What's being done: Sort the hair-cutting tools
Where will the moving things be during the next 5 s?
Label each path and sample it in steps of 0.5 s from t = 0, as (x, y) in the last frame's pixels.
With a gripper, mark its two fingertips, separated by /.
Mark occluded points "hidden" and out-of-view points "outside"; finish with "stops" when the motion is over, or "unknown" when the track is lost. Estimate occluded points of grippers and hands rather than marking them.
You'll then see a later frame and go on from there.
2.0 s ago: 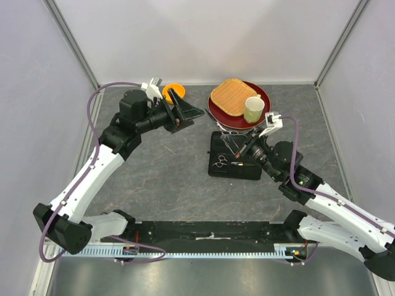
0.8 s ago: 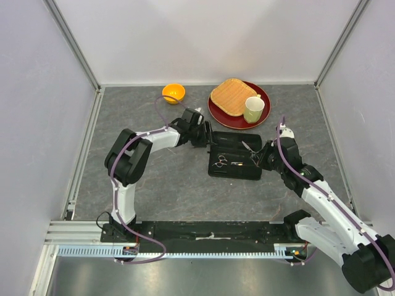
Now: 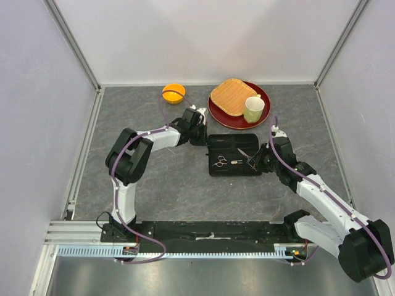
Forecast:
black zippered case: (234, 155) (221, 152) (212, 150) (211, 150) stops
silver hair-cutting scissors: (248, 157) (246, 158) (245, 160) (241, 162) (234, 164) (231, 168) (231, 173) stops
silver thinning shears: (226, 162) (214, 159) (205, 157) (204, 157) stops
robot's left gripper: (209, 144)/(209, 144) (192, 141)/(192, 141) (187, 139)/(191, 139) (181, 135)/(194, 136) (193, 164)/(204, 165) stops
robot's right gripper: (250, 162)/(250, 162) (248, 162)/(248, 162) (247, 163)/(247, 163) (241, 166)/(241, 166) (232, 169)/(232, 169) (234, 165)/(234, 165) (234, 178)/(234, 178) (233, 180)/(233, 180) (231, 179)/(231, 179) stops

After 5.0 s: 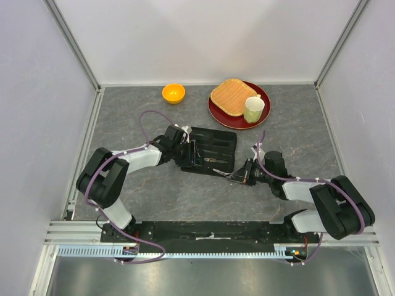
silver hair-cutting scissors: (229, 175) (229, 174) (230, 172) (230, 171) (230, 171) (230, 171) (229, 171) (227, 168) (225, 168) (224, 167) (222, 167)
robot's left gripper: (193, 165)/(201, 165) (193, 165)/(202, 165) (192, 166)/(203, 166) (183, 168)/(195, 167) (178, 173)/(189, 172) (179, 173)/(190, 172) (180, 173)/(190, 172) (178, 171)/(190, 170) (178, 170)/(191, 168) (179, 166)/(190, 165) (184, 163)/(187, 163)
robot's right gripper: (228, 179)/(228, 179) (224, 175)/(229, 176) (230, 168)/(243, 171) (239, 168)/(247, 169) (242, 168)/(244, 169) (239, 167)/(240, 168) (239, 167)/(239, 167) (237, 162)/(237, 162) stops

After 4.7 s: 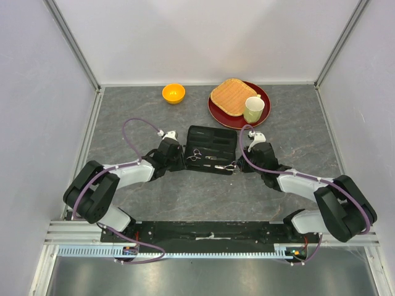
black zippered case: (210, 150) (212, 150) (213, 150) (213, 150) (213, 151) (212, 151) (212, 151) (211, 152) (209, 155) (207, 160) (205, 164)
silver hair-cutting scissors: (223, 167) (221, 167) (220, 167) (220, 167) (219, 167) (218, 167) (218, 167) (218, 168) (220, 170) (219, 169) (215, 163)
silver thinning shears: (202, 156) (204, 156) (204, 156) (204, 157) (204, 157) (204, 158) (204, 158) (204, 159) (205, 163) (204, 169) (202, 173)
robot's left gripper: (182, 164)/(187, 164) (185, 163)/(187, 163) (185, 163)/(187, 163) (185, 163)/(187, 163) (184, 166)/(189, 165) (176, 154)/(191, 152) (181, 126)/(192, 123) (192, 120)/(199, 119) (200, 128)/(204, 128) (193, 137)/(196, 138) (198, 163)/(202, 164)
robot's right gripper: (236, 162)/(236, 162) (234, 162)/(234, 162) (228, 162)/(228, 162) (223, 161)/(223, 161) (218, 160)/(226, 159) (222, 152)/(230, 151) (238, 177)/(239, 177) (237, 185)/(237, 185) (230, 179)/(230, 179) (230, 176)/(230, 176) (223, 159)/(225, 159)

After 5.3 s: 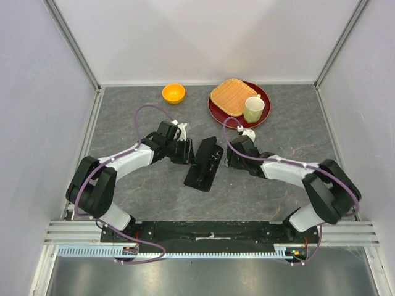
robot's left gripper: (191, 163)/(197, 163) (189, 166)/(200, 167) (190, 170)/(201, 171) (192, 171)/(202, 170) (192, 171)/(202, 169) (193, 171)/(202, 169) (195, 170)/(204, 169) stops
robot's right gripper: (226, 161)/(238, 162) (220, 162)/(234, 163) (217, 172)/(229, 172) (214, 160)/(224, 159) (210, 180)/(222, 177) (199, 195)/(208, 193) (195, 188)/(201, 188) (196, 185)/(200, 185) (199, 185)/(199, 185) (199, 187)/(199, 187) (205, 192)/(205, 192)

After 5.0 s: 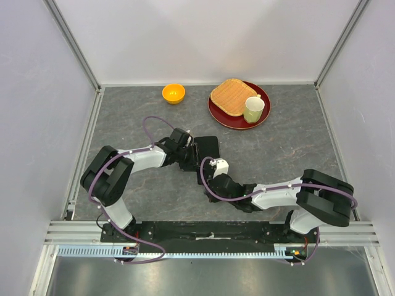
black zippered case: (208, 160) (208, 160) (208, 160) (207, 162) (207, 164) (209, 163) (206, 150) (200, 139) (194, 138) (193, 144) (197, 157)
robot's left gripper: (198, 170)/(204, 168) (198, 170)/(204, 168) (195, 171)/(209, 167) (198, 174)/(210, 169) (205, 176)/(211, 171) (209, 172)/(211, 171) (205, 164)/(208, 162) (197, 149)/(200, 148) (195, 151)/(199, 151) (192, 160)/(195, 161) (192, 172)/(194, 173)
robot's right gripper: (205, 192)/(205, 192) (213, 190)/(213, 190) (217, 188)/(217, 188) (212, 187)/(212, 187) (213, 189)/(213, 189) (216, 195)/(216, 195) (217, 188)/(217, 188) (218, 171)/(218, 171) (221, 166)/(221, 166) (217, 157)/(217, 157) (216, 149)/(216, 149)

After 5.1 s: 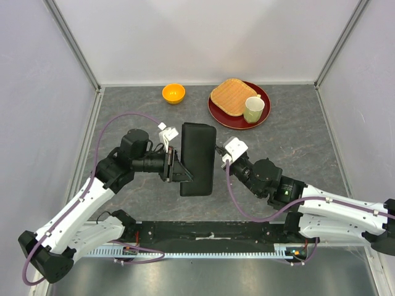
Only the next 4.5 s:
black zippered case: (198, 159) (195, 167) (194, 171) (197, 174) (198, 176) (193, 169) (207, 160) (208, 161) (205, 165) (205, 165)
robot's left gripper: (192, 177)/(194, 178) (187, 183)/(189, 185) (186, 187)/(187, 190) (187, 191)/(189, 194) (190, 194)/(191, 197) (185, 185)/(189, 187) (201, 173)/(205, 174) (203, 171)/(213, 171) (176, 159)/(193, 160) (144, 146)/(163, 148)
robot's right gripper: (217, 146)/(217, 146) (222, 139)/(222, 139) (220, 138)/(220, 138) (209, 136)/(209, 136) (200, 140)/(200, 140) (223, 131)/(237, 114) (243, 134)/(268, 127) (240, 144)/(265, 138) (247, 147)/(272, 144) (282, 136)/(307, 140)

